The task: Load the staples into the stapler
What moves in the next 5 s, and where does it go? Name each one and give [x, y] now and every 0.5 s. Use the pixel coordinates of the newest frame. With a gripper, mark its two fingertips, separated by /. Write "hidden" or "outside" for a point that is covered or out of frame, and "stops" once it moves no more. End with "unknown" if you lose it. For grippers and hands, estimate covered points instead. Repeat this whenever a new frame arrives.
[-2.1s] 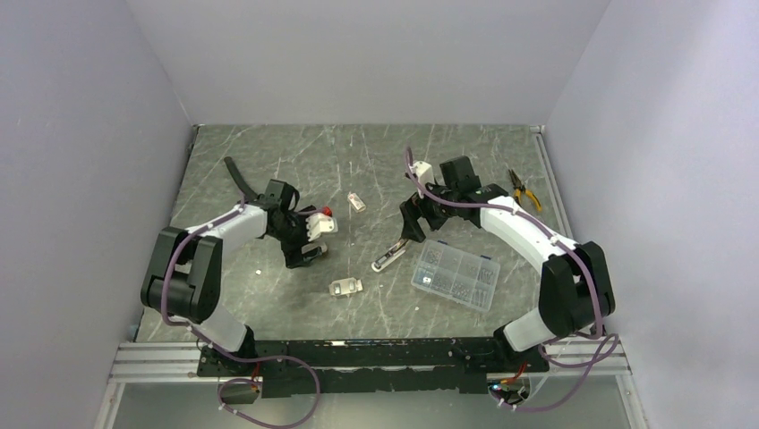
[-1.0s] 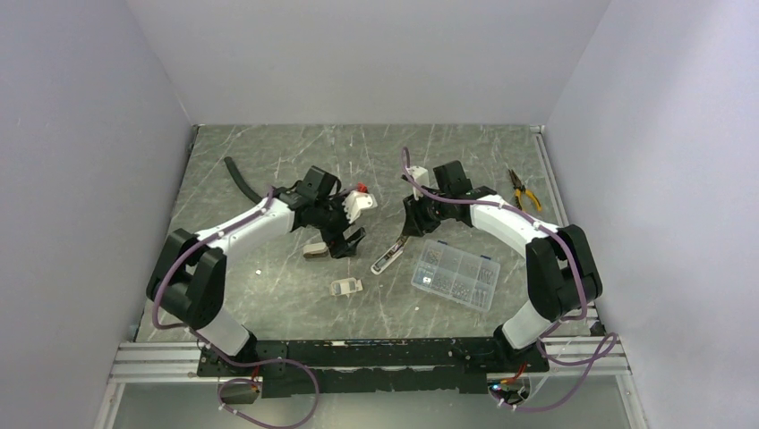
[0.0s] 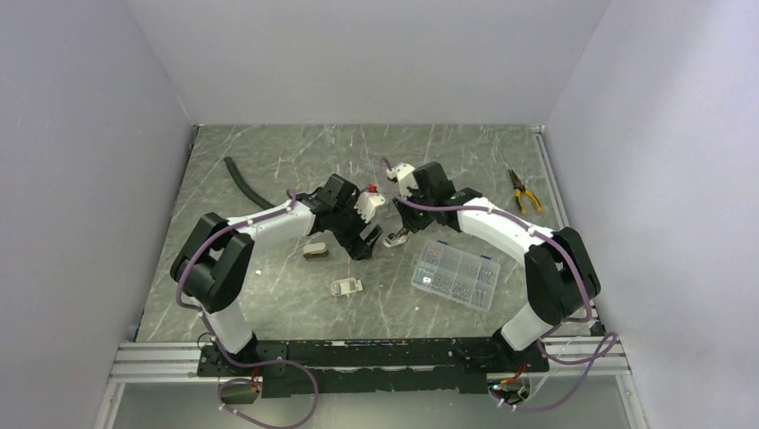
white and beige stapler: [397, 237] [393, 245] [387, 253] [387, 254] [387, 254] [388, 254] [389, 254] [390, 251] [393, 251] [386, 235] [380, 222]
robot's left gripper: [355, 235]/[370, 256] [329, 220]/[348, 239] [319, 218]/[340, 237] [314, 217]/[335, 235] [314, 203]/[336, 221] [311, 205]/[331, 223] [307, 206]/[326, 220] [310, 208]/[329, 221] [310, 207]/[329, 220] [323, 204]/[336, 210] [365, 213]/[372, 211]
robot's right gripper: [405, 224]/[411, 218] [400, 226]/[406, 219] [392, 235]/[398, 226] [381, 247]/[397, 221] [378, 253]/[388, 220] [388, 257]/[383, 225] [391, 262]/[386, 240] [388, 255]/[391, 239] [401, 257]/[408, 233] [399, 247]/[401, 238] [392, 228]/[394, 218]

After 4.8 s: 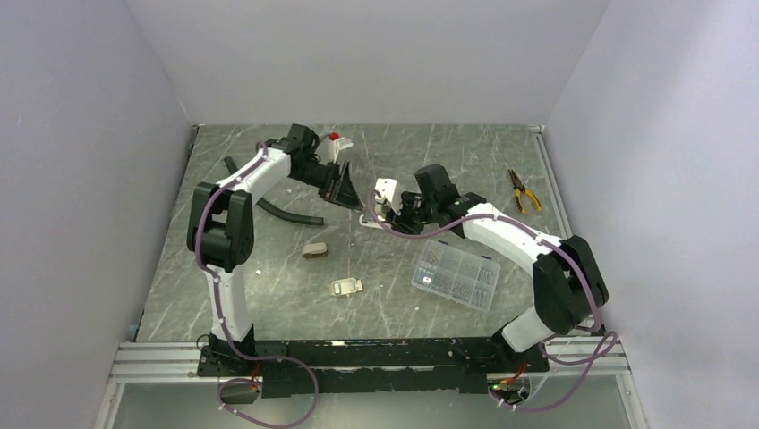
white and beige stapler: [381, 222] [380, 223] [378, 224] [376, 226] [376, 226] [377, 226] [378, 226] [379, 226] [381, 233] stops
robot's left gripper: [354, 207]/[363, 208] [367, 220]/[372, 215] [369, 224]/[373, 218] [368, 223]/[374, 215] [369, 223]/[376, 213] [368, 226]/[376, 216] [369, 227]/[372, 224] [369, 229]/[375, 223] [353, 232]/[363, 226] [345, 233]/[358, 230] [331, 225]/[347, 222]
robot's right gripper: [393, 228]/[395, 219] [391, 228]/[394, 219] [390, 230]/[393, 222] [387, 234]/[390, 225] [386, 236]/[390, 227] [386, 240]/[390, 232] [386, 239]/[390, 231] [387, 237]/[390, 229] [393, 241]/[397, 234] stops

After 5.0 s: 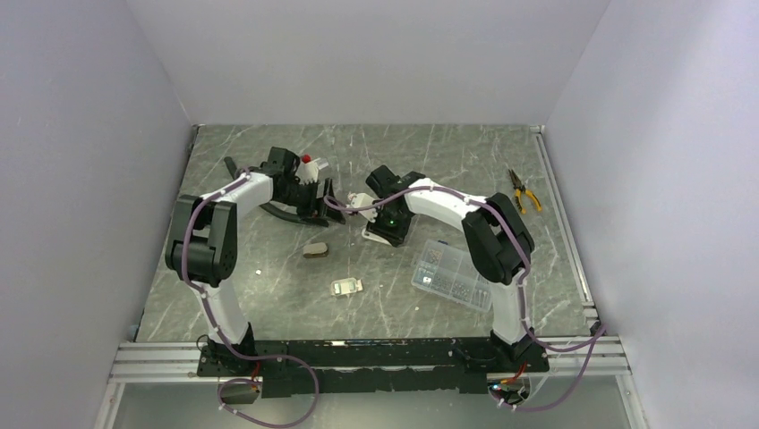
white and beige stapler: [382, 237] [382, 248] [384, 265] stops
robot's left gripper: [329, 225]/[345, 222] [324, 223]/[340, 221] [323, 223]/[339, 220] [313, 214]/[329, 211] [309, 212]/[326, 210] [305, 210]/[325, 209] [311, 207]/[327, 208] [374, 230]/[377, 244] [392, 253]/[389, 269] [389, 252]/[387, 265] [385, 254]/[382, 274]
robot's right gripper: [396, 244]/[399, 236] [396, 251]/[398, 243] [402, 272]/[404, 264] [404, 274]/[406, 265] [404, 274]/[406, 265] [392, 279]/[396, 253] [390, 262]/[397, 233] [411, 245]/[418, 229] [417, 243]/[424, 230] stops

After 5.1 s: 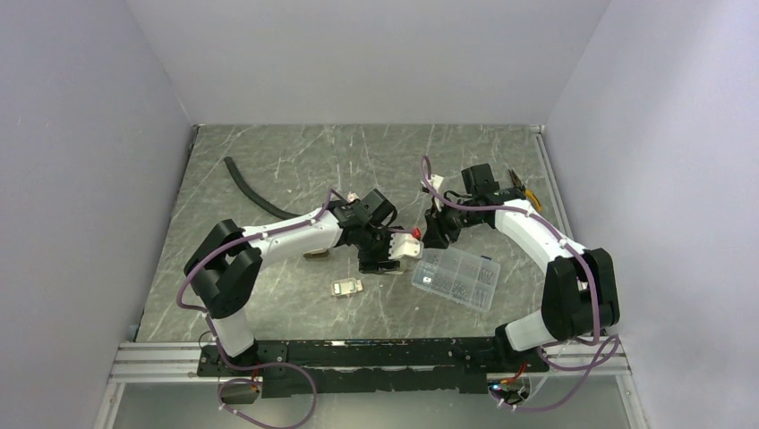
white and beige stapler: [385, 264] [385, 264] [385, 264] [385, 264] [391, 263] [403, 260] [418, 257] [427, 255] stops
clear plastic compartment box: [455, 275] [455, 275] [455, 275] [455, 275] [455, 275] [463, 277] [477, 280] [483, 280] stops
robot's left gripper: [385, 254]/[382, 274] [384, 255]/[383, 262] [381, 258]/[380, 266] [380, 258]/[380, 266] [384, 262]/[384, 269] [403, 258]/[404, 266] [415, 255]/[416, 263] [423, 254]/[424, 262] [425, 255]/[426, 263] [428, 250]/[429, 259] [417, 257]/[419, 270]
robot's right gripper: [421, 245]/[425, 236] [421, 246]/[425, 239] [421, 248]/[424, 241] [421, 248]/[424, 242] [421, 247]/[424, 242] [421, 247]/[423, 242] [424, 243]/[426, 239] [430, 237]/[432, 234] [437, 234]/[440, 230] [435, 232]/[438, 228] [430, 222]/[432, 217]

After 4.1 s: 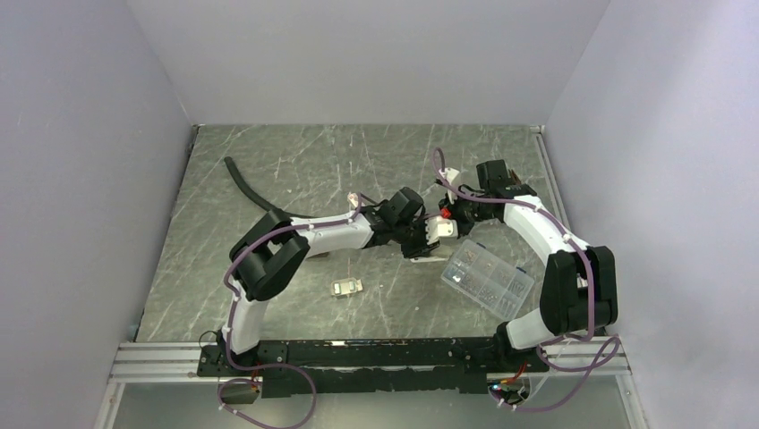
white and beige stapler: [431, 254] [428, 254] [426, 254] [424, 254] [423, 253] [422, 252] [421, 249] [420, 245] [420, 244] [420, 245] [418, 230]
robot's left gripper: [425, 254]/[426, 262] [427, 250]/[428, 259] [411, 255]/[413, 271] [394, 252]/[397, 269] [367, 215]/[375, 230] [341, 211]/[350, 222] [344, 211]/[354, 220] [346, 210]/[355, 219] [345, 211]/[354, 220] [339, 213]/[349, 221] [354, 214]/[364, 220]
robot's right gripper: [435, 235]/[437, 231] [434, 227]/[437, 223] [430, 220]/[432, 216] [430, 222]/[435, 212] [424, 264]/[430, 243] [420, 257]/[424, 232] [425, 253]/[429, 228] [420, 236]/[430, 216] [410, 233]/[420, 217] [409, 235]/[415, 226] [411, 206]/[414, 202]

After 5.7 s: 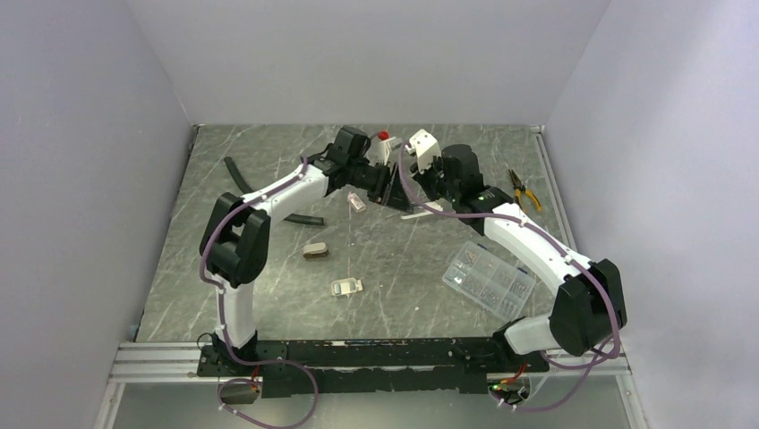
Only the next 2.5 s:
white and beige stapler: [421, 209] [421, 209] [421, 209] [417, 224] [413, 239] [409, 254]
robot's left gripper: [405, 208]/[413, 210] [410, 209]/[413, 210] [411, 209]/[411, 210] [405, 214]/[406, 215] [398, 243]/[398, 245] [402, 257]/[402, 259]
robot's right gripper: [420, 179]/[424, 175] [420, 179]/[425, 175] [417, 181]/[428, 173] [407, 197]/[426, 177] [427, 219]/[442, 197] [439, 232]/[455, 212]

